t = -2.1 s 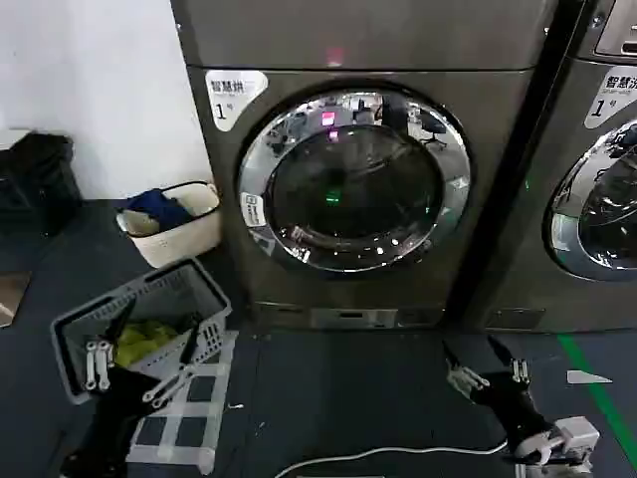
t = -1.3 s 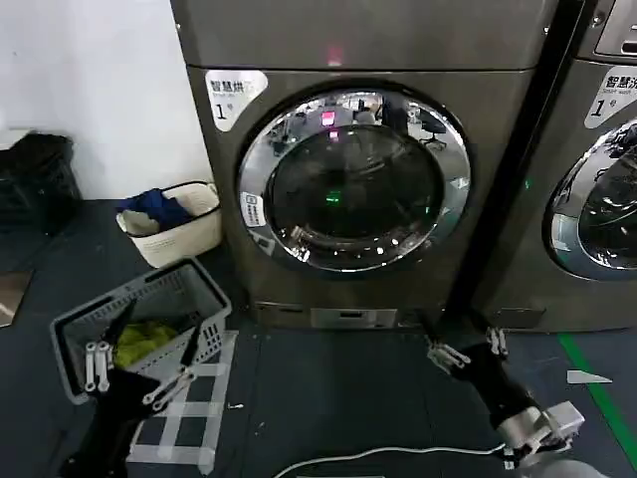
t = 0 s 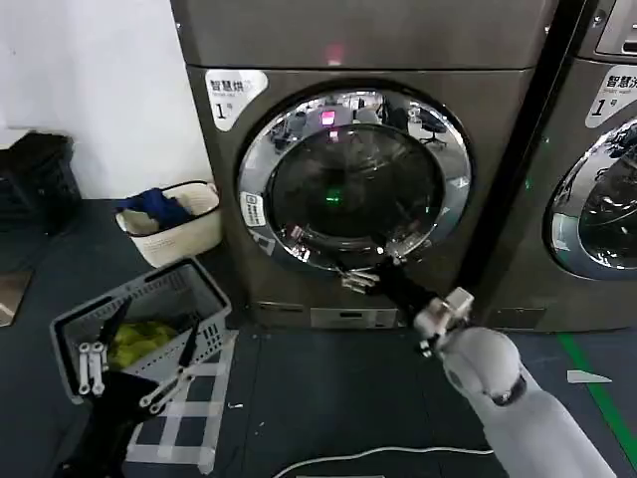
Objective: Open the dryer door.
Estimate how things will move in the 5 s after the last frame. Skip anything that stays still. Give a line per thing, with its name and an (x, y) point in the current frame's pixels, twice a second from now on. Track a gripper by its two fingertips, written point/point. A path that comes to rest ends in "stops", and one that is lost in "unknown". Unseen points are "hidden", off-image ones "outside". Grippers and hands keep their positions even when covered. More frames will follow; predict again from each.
round chrome-rimmed dryer door: (354, 181) (354, 181) (354, 181) (354, 181) (354, 181) (354, 181) (353, 182) (350, 184) (348, 193) (355, 207) (367, 223)
left gripper: (130, 298)/(196, 320) (128, 297)/(195, 322) (127, 297)/(194, 323) (125, 297)/(192, 323) (120, 297)/(190, 323) (117, 297)/(187, 324) (114, 299)/(184, 327) (106, 300)/(174, 329) (91, 294)/(156, 315) (117, 274)/(174, 296) (170, 247)/(215, 277)
right gripper: (334, 262)/(376, 236) (308, 245)/(350, 219) (288, 236)/(327, 211) (268, 231)/(306, 209) (249, 225)/(287, 202) (244, 227)/(276, 201) (237, 231)/(267, 201) (230, 242)/(261, 208) (235, 269)/(264, 227) (262, 300)/(280, 246) (299, 333)/(302, 265)

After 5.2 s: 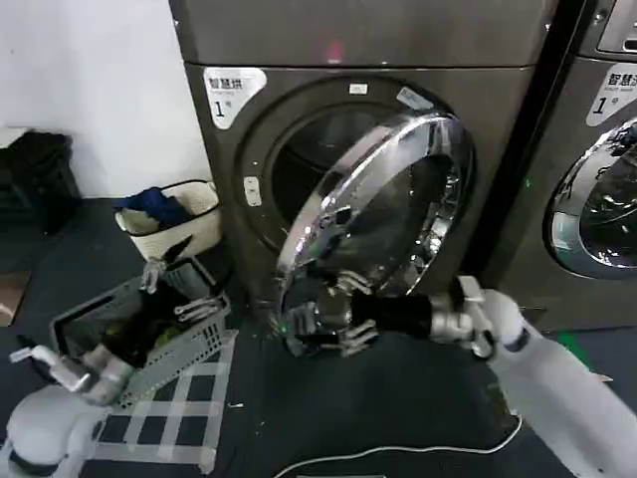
round chrome-rimmed dryer door: (371, 230) (419, 251) (467, 273) (516, 294) (549, 294) (562, 286) (572, 279) stops
left gripper: (191, 236)/(232, 270) (256, 240)/(297, 280) (321, 245)/(361, 289) (386, 249)/(426, 299) (446, 258)/(469, 310) (484, 258)/(509, 307) (489, 253)/(513, 296) (455, 244)/(480, 280) (460, 252)/(487, 290) (469, 265)/(496, 311) (379, 272)/(414, 314)

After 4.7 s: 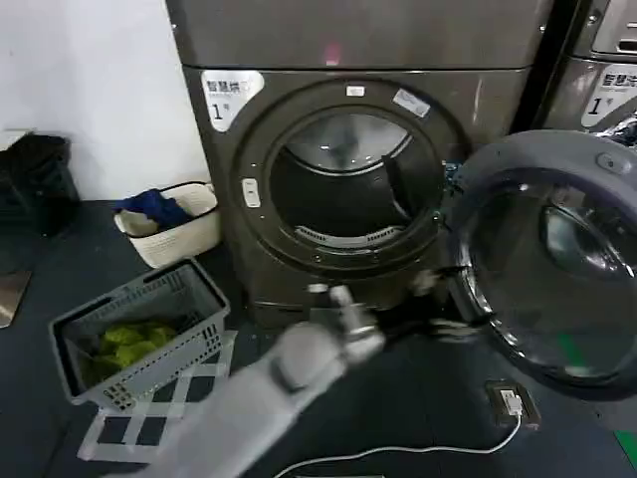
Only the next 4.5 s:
left gripper: (468, 267)/(496, 316) (320, 275)/(360, 314) (220, 290)/(254, 315) (166, 312)/(189, 329) (135, 313)/(150, 325) (99, 299)/(113, 298) (83, 300)/(96, 294) (85, 306)/(98, 300) (90, 313)/(104, 307) (94, 317)/(108, 311)

